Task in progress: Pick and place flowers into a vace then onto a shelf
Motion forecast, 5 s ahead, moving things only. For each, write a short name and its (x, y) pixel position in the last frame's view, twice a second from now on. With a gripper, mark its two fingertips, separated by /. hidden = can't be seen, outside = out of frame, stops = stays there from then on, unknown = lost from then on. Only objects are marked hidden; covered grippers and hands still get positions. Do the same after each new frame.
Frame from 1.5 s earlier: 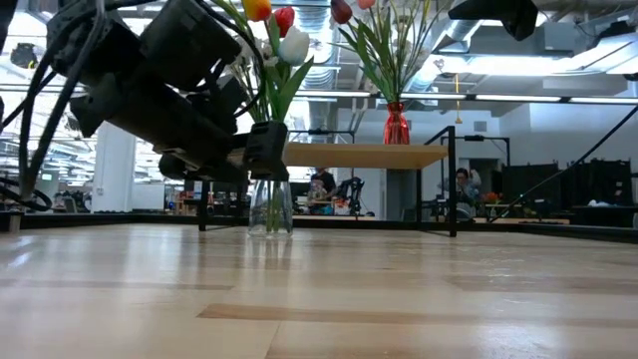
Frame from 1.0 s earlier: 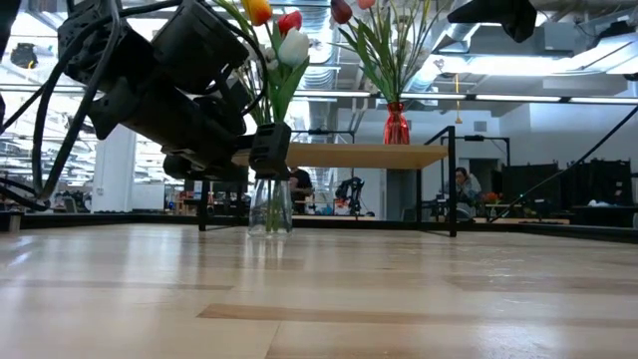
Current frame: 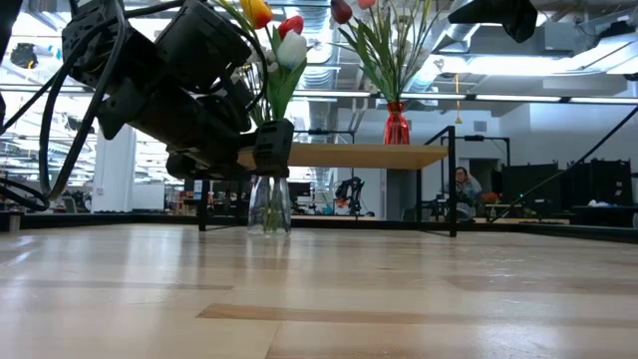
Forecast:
clear glass vase: (269, 196) (268, 196) (267, 196) (277, 173) (290, 145) (293, 104) (283, 65) (276, 70) (272, 92) (268, 114) (267, 116)
bouquet of white, red and orange flowers: (263, 92) (262, 92) (260, 93) (271, 73) (286, 49) (291, 23) (283, 4) (275, 11) (270, 31) (264, 51) (263, 54)
robot's left gripper: (252, 176)/(289, 175) (263, 178)/(282, 177) (264, 178)/(283, 177) (263, 172)/(283, 170) (280, 140)/(301, 137) (295, 81)/(316, 79) (275, 41)/(296, 39) (269, 49)/(287, 50) (263, 83)/(281, 83) (258, 103)/(274, 103) (256, 110)/(275, 109)

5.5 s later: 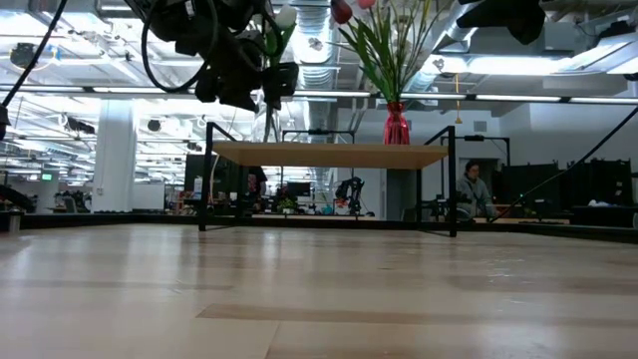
robot's left gripper: (258, 108)/(279, 108) (261, 105)/(282, 106) (263, 105)/(284, 105) (261, 104)/(288, 105) (266, 91)/(293, 95) (259, 91)/(286, 96) (234, 76)/(262, 79) outside outside outside outside
robot's right gripper: (460, 2)/(458, 23) (460, 2)/(458, 23) (460, 2)/(458, 23) (460, 2)/(458, 23) (460, 2)/(458, 23) (460, 2)/(458, 23) (461, 0)/(459, 22) outside/(459, 22) outside outside/(489, 0) (526, 46)/(505, 71)

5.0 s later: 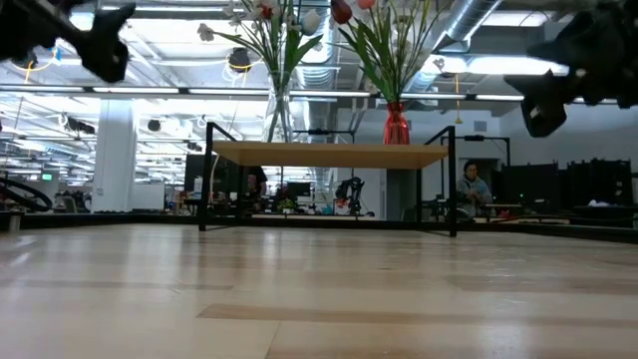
robot's left gripper: outside (136, 28)/outside (129, 73)/(80, 13) stops
robot's right gripper: (526, 46)/(505, 71) (526, 75)/(506, 96) stops

